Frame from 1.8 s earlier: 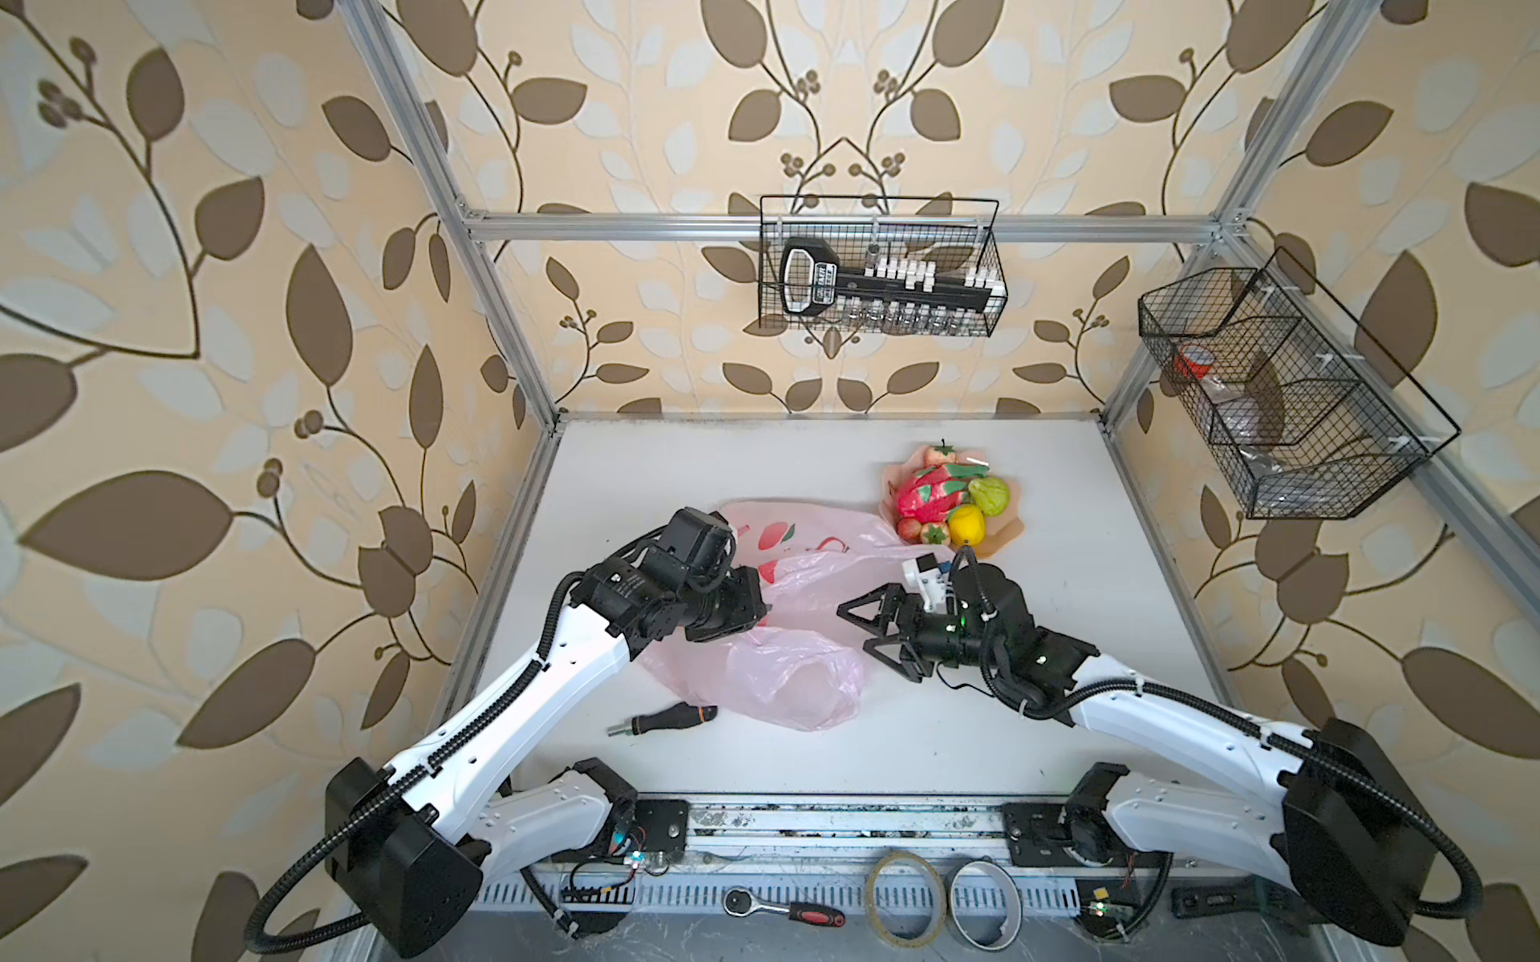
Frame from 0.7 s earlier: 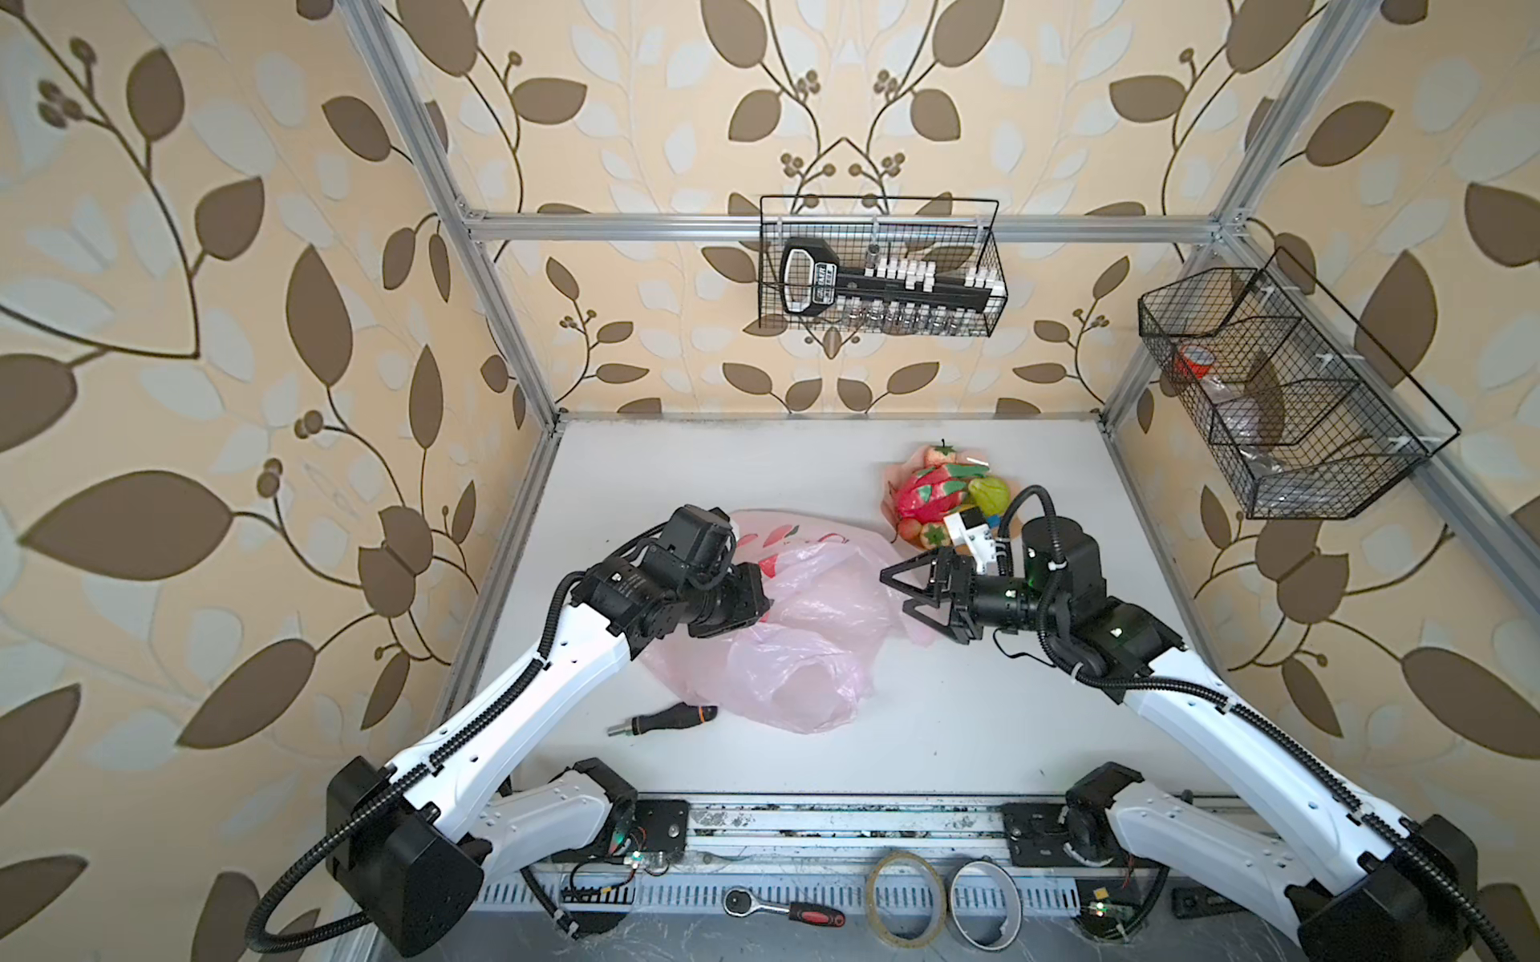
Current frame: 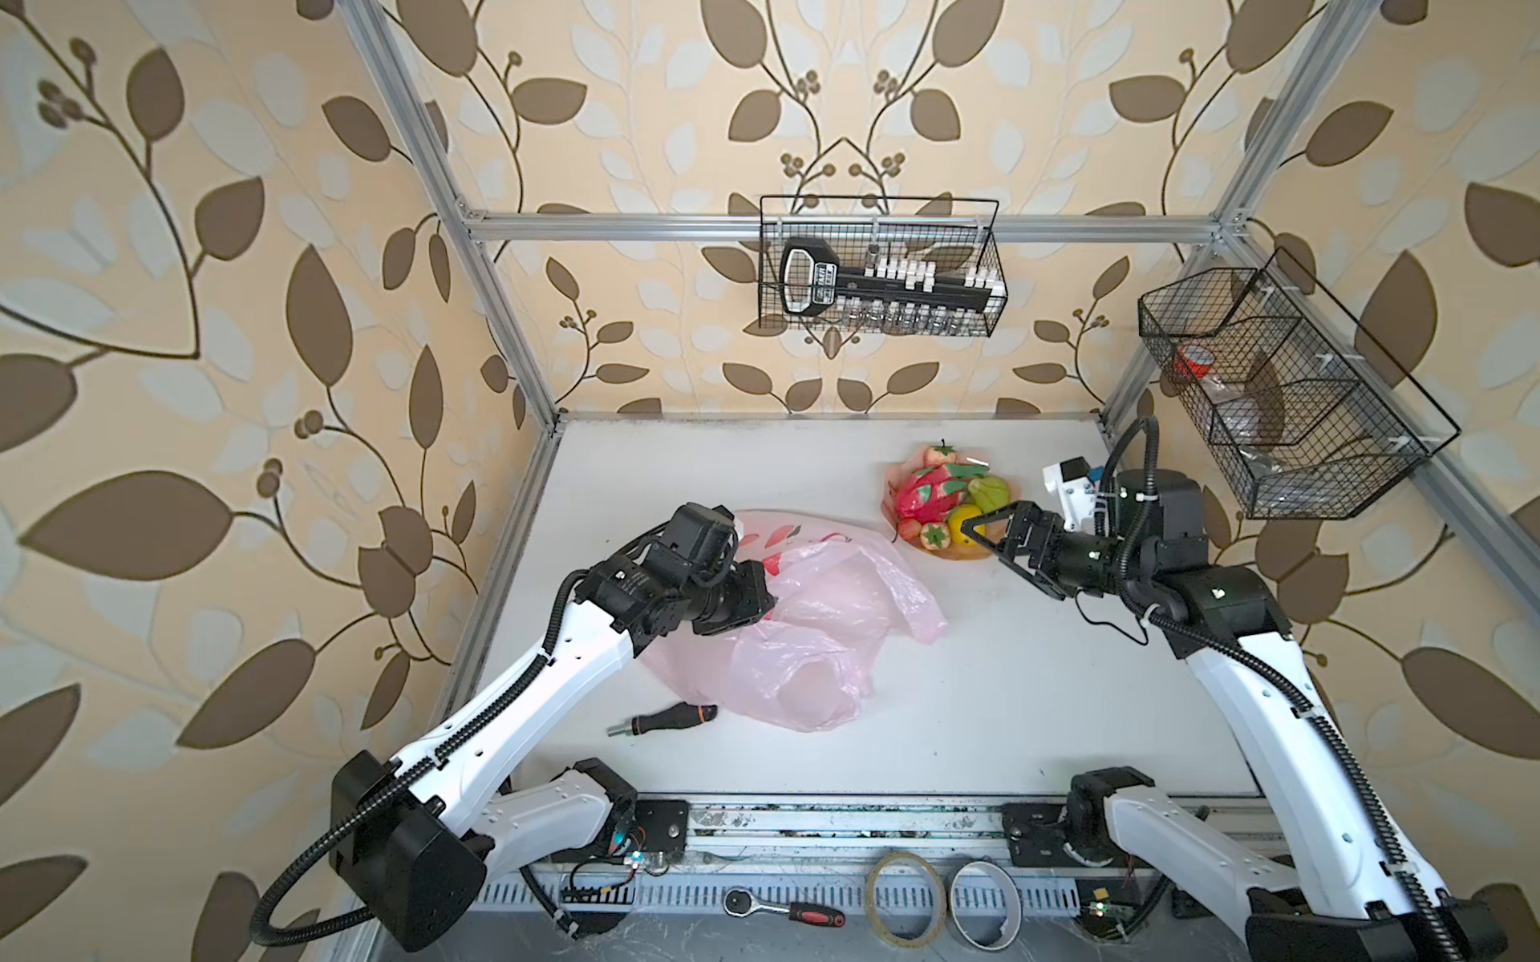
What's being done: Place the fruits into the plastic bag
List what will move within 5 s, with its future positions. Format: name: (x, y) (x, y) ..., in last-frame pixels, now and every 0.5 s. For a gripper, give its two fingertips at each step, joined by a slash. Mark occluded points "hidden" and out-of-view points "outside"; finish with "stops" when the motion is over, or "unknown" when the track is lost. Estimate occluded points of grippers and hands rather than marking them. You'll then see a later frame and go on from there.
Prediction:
robot's right gripper: (964, 527)/(998, 556) (995, 526)/(1050, 547) (1003, 520)/(1058, 544) (993, 526)/(1042, 548) (973, 531)/(1015, 549) (963, 509)/(1001, 524) (951, 517)/(989, 529) (952, 523)/(985, 532) (954, 523)/(983, 532) (960, 515)/(989, 523) (970, 508)/(998, 517)

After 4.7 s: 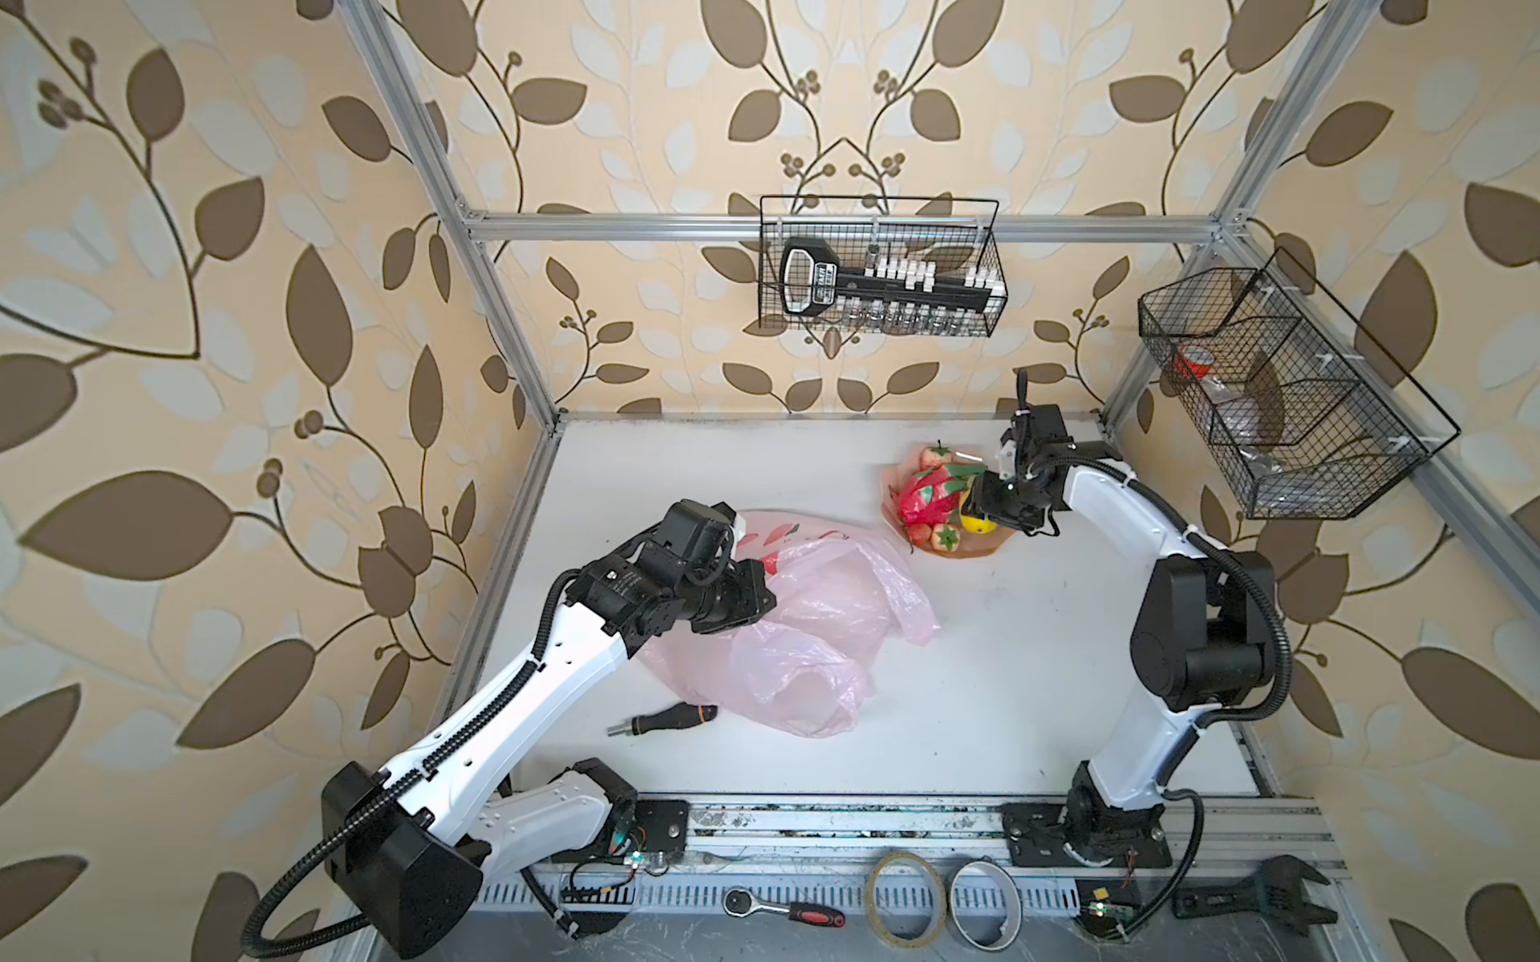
yellow lemon: (977, 515) (983, 503) (985, 514) (980, 559) (972, 608) (959, 657) (941, 680) (903, 676) (860, 667) hidden hidden
robot's right gripper: (965, 510)/(994, 518) (975, 497)/(1003, 507) (977, 505)/(997, 520) (975, 557)/(987, 575) (969, 606)/(976, 624) (957, 655)/(963, 672) (942, 679)/(948, 698) (902, 678)/(911, 698) (862, 666)/(874, 684) (796, 641)/(809, 658) (756, 634)/(769, 652)

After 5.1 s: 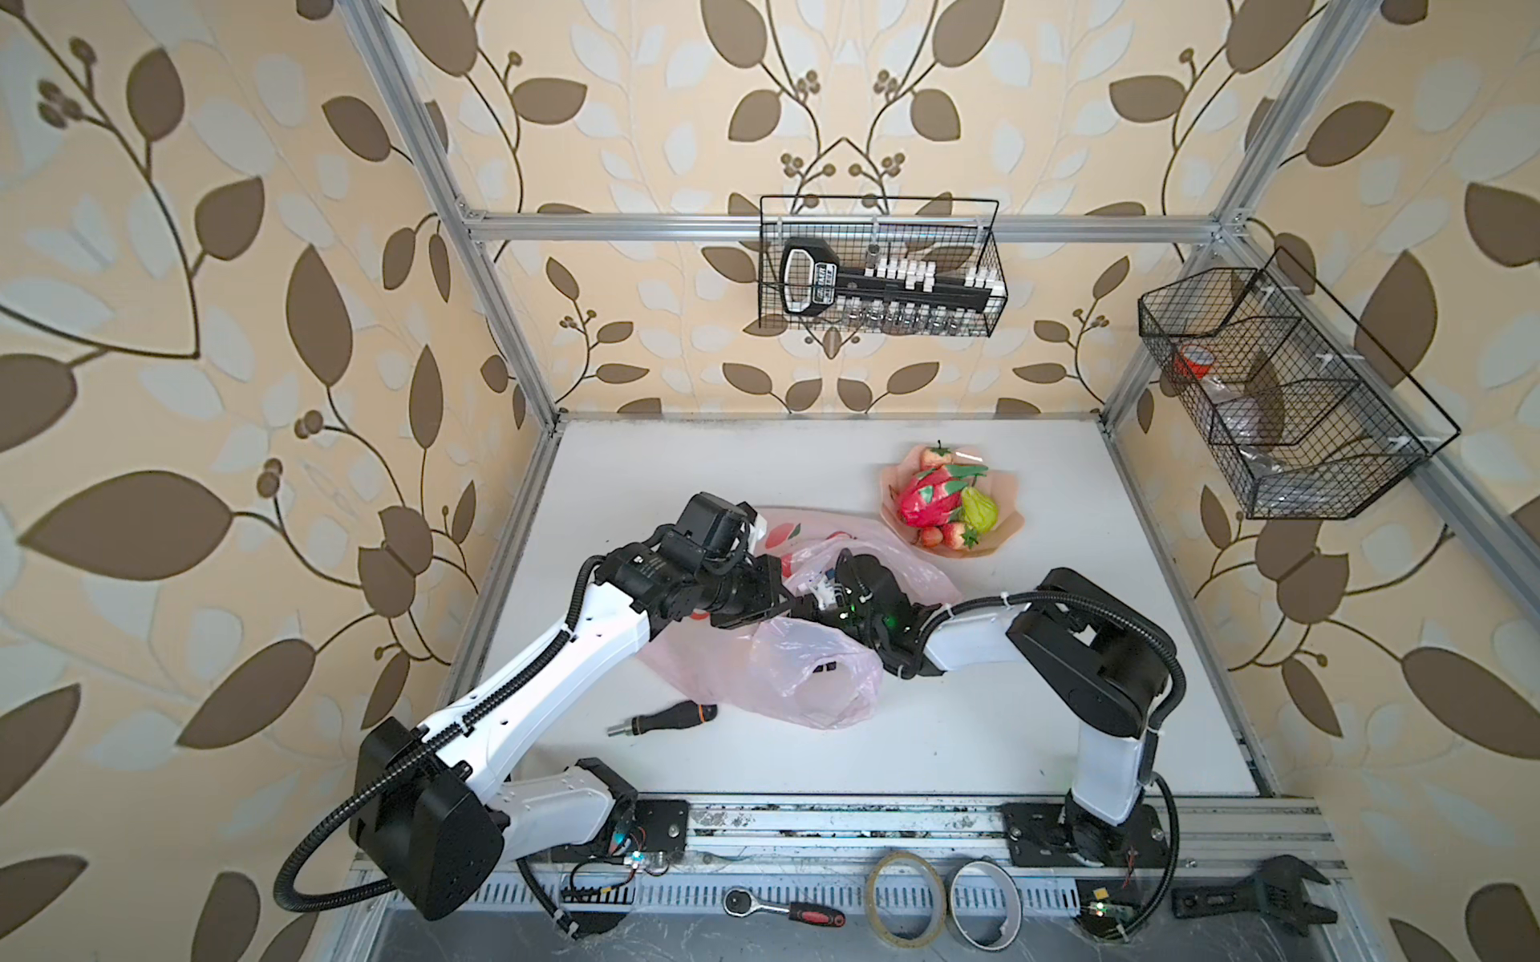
robot's right gripper: (752, 634)/(766, 653) (739, 633)/(756, 655) (737, 626)/(759, 655) (754, 629)/(778, 659) (787, 634)/(814, 665) (827, 644)/(856, 671) (886, 648)/(915, 677) (929, 631)/(959, 666) (963, 569)/(1002, 599) (973, 551)/(1019, 571) (962, 541)/(1001, 554)

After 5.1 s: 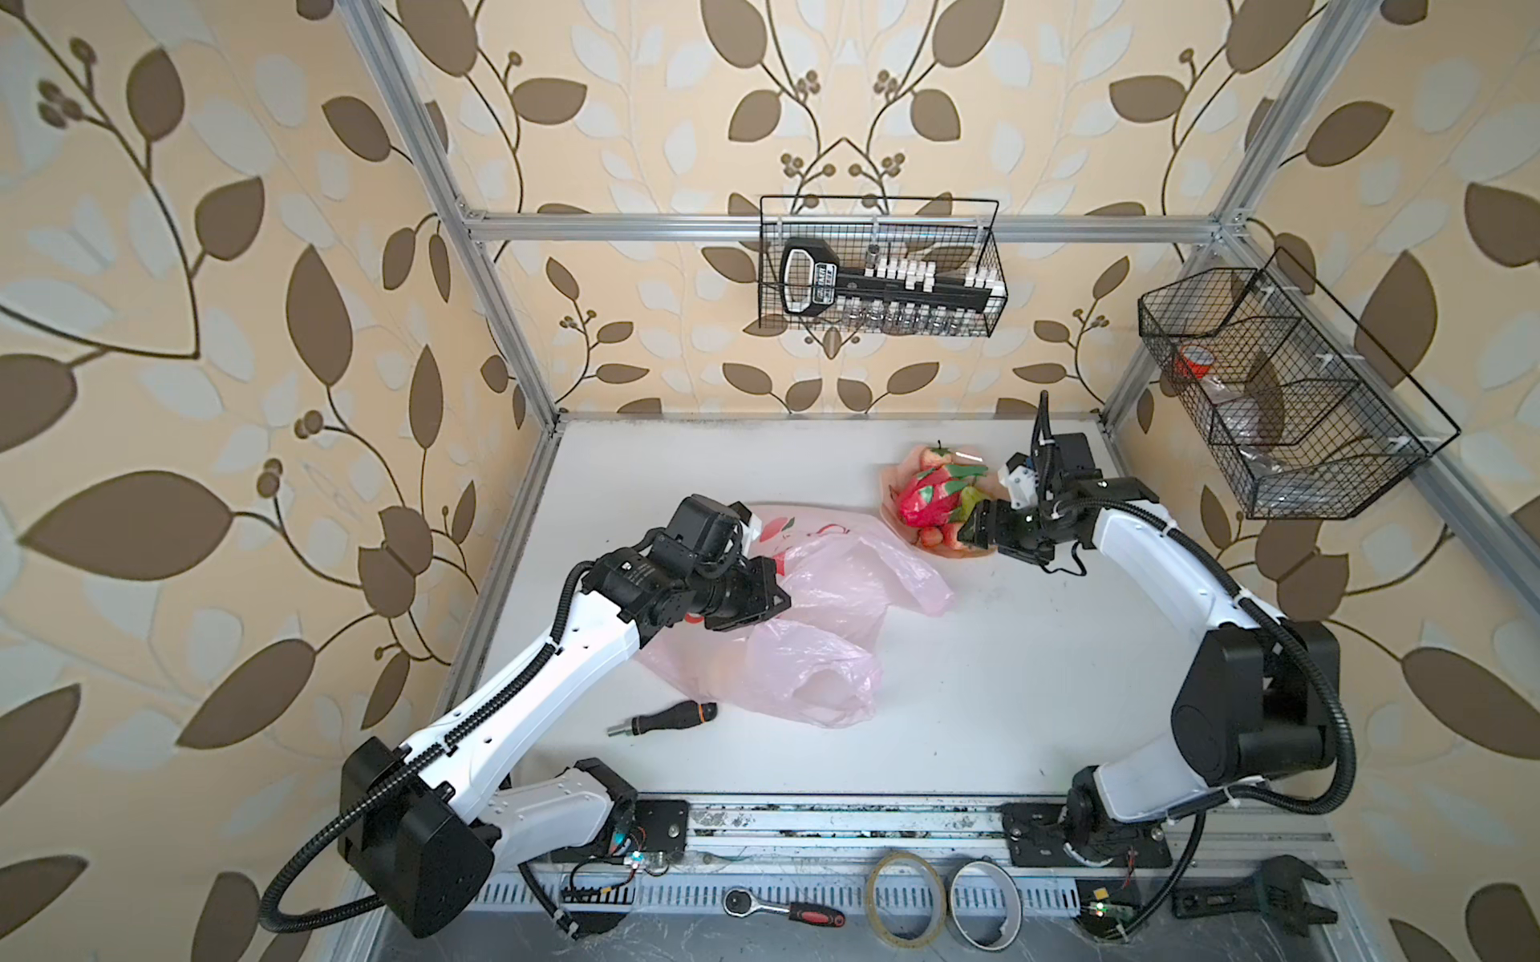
red strawberry: (958, 536) (958, 536) hidden hidden hidden hidden hidden hidden (965, 488) (961, 531) (940, 608)
robot's right gripper: (959, 536)/(997, 548) (944, 531)/(981, 537) (946, 539)/(982, 542) (943, 540)/(974, 542) (947, 539)/(970, 541) (960, 533)/(982, 534) (972, 525)/(995, 527) (980, 521)/(1002, 523) (967, 495)/(985, 500) (957, 537)/(970, 544) (933, 632)/(943, 640)

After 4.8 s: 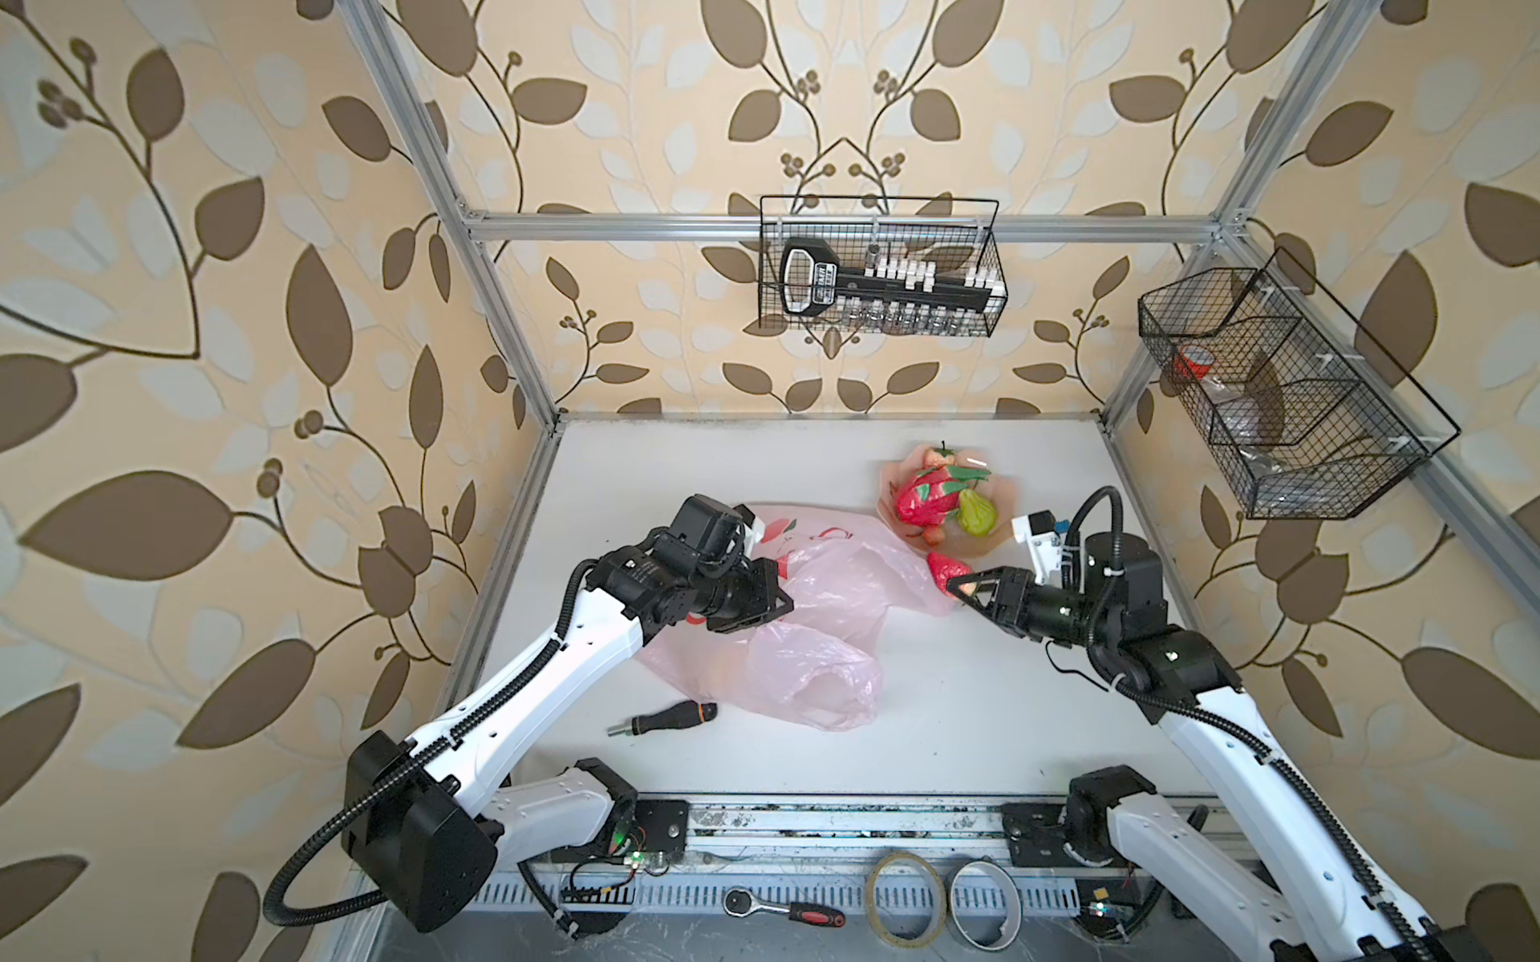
red strawberry: (950, 575) (924, 659) (912, 652) (883, 650) hidden hidden hidden hidden hidden hidden hidden
robot's right gripper: (949, 585)/(960, 593) (924, 668)/(934, 678) (912, 661)/(921, 672) (888, 655)/(896, 666) (831, 654)/(841, 664) (770, 635)/(781, 645) (749, 644)/(764, 657) (745, 641)/(770, 663) (770, 646)/(797, 668) (804, 643)/(833, 669) (837, 639)/(864, 664)

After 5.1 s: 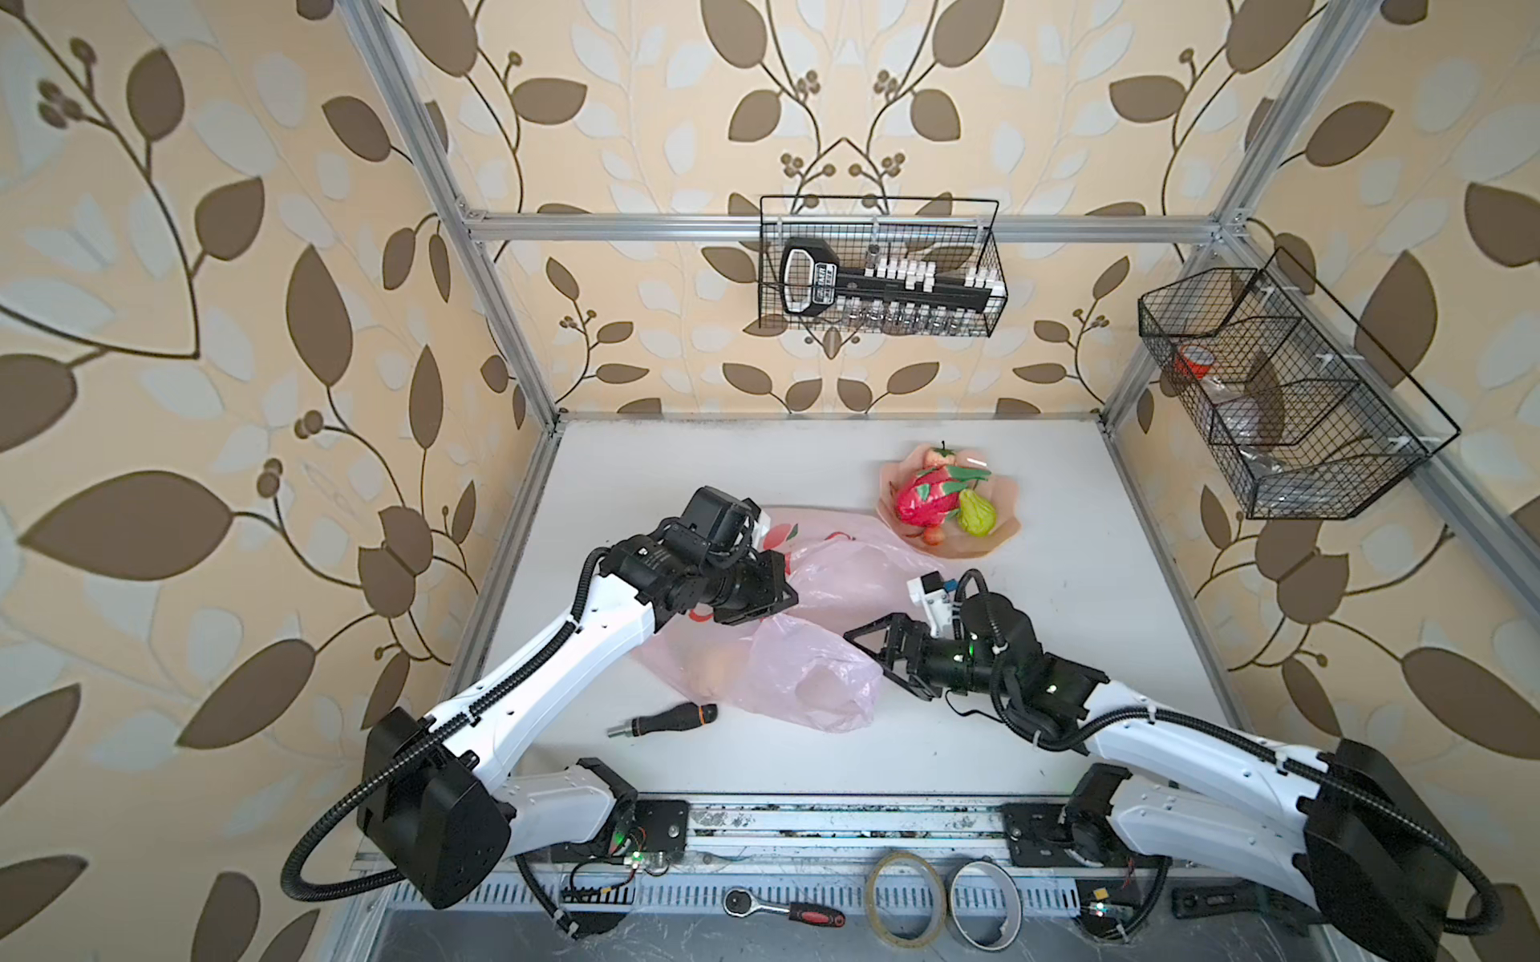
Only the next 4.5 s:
robot's right gripper: (846, 639)/(873, 664) (887, 636)/(913, 663) (932, 630)/(957, 662) (949, 627)/(976, 664) (985, 596)/(1011, 637) (1011, 561)/(1043, 598) (1014, 558)/(1051, 593) (1012, 556)/(1049, 590) (983, 540)/(1018, 567) (945, 524)/(973, 544)

